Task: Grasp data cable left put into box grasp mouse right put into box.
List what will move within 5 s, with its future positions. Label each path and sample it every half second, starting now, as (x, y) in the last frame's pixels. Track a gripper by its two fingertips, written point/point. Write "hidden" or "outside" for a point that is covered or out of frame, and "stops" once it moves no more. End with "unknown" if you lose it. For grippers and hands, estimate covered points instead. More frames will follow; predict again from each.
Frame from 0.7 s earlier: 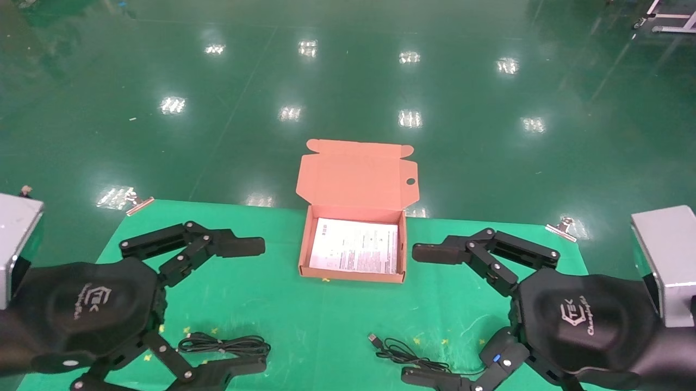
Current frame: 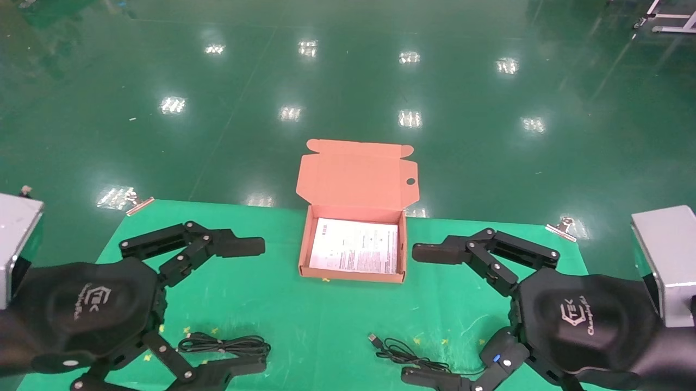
black coiled data cable: (224, 345) (224, 345) (224, 345) (224, 345) (224, 345) (224, 345) (224, 345) (225, 345) (226, 337) (228, 323) (229, 309)
robot's left gripper: (255, 354)/(256, 260) (261, 390)/(267, 307) outside/(240, 334) (208, 378)/(220, 328) (214, 375)/(217, 331) (218, 372)/(215, 331) (216, 369)/(214, 331) (219, 365)/(217, 337) (220, 357)/(219, 345) (220, 354)/(220, 348) (222, 329)/(222, 324)
robot's right gripper: (423, 358)/(426, 267) (413, 384)/(410, 298) outside/(427, 346) outside/(447, 352) outside/(439, 350) (441, 390)/(433, 343) (437, 388)/(430, 344) (435, 383)/(430, 349) (432, 373)/(430, 359) (431, 367)/(430, 364) (446, 335)/(446, 332)

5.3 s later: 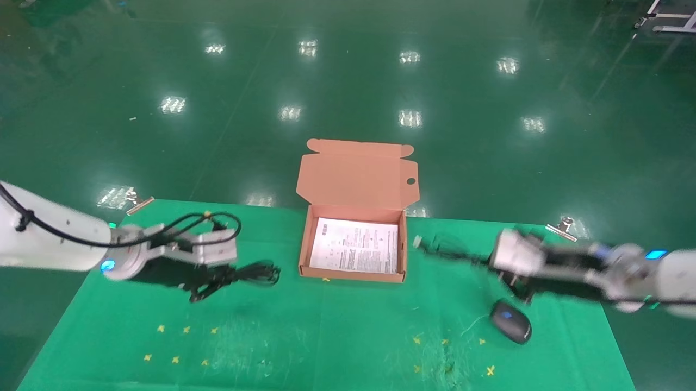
black coiled data cable: (238, 275) (275, 175) (278, 108) (247, 139) (222, 164) (215, 174) (218, 177) (269, 200) (350, 217) (365, 228) (353, 245)
black wired mouse: (510, 321) (424, 147) (368, 165) (376, 186) (348, 209) (332, 231) (340, 251) (346, 258) stops
robot's left gripper: (231, 286)/(230, 280) (260, 189)/(260, 184) (265, 124)/(264, 118) (239, 142)/(238, 136) (204, 178)/(203, 172) (199, 182)/(198, 177) (205, 187)/(204, 181) (264, 207)/(263, 201) (334, 221)/(334, 216) (352, 227)/(353, 221) (347, 210)/(348, 199)
robot's right gripper: (475, 268)/(476, 266) (459, 122)/(461, 120) (397, 74)/(398, 72) (382, 99)/(383, 96) (355, 152)/(355, 150) (354, 192)/(355, 190) (360, 216)/(361, 213) (383, 216)/(388, 207) (433, 196)/(447, 172) (448, 198)/(469, 163) (449, 189)/(472, 150)

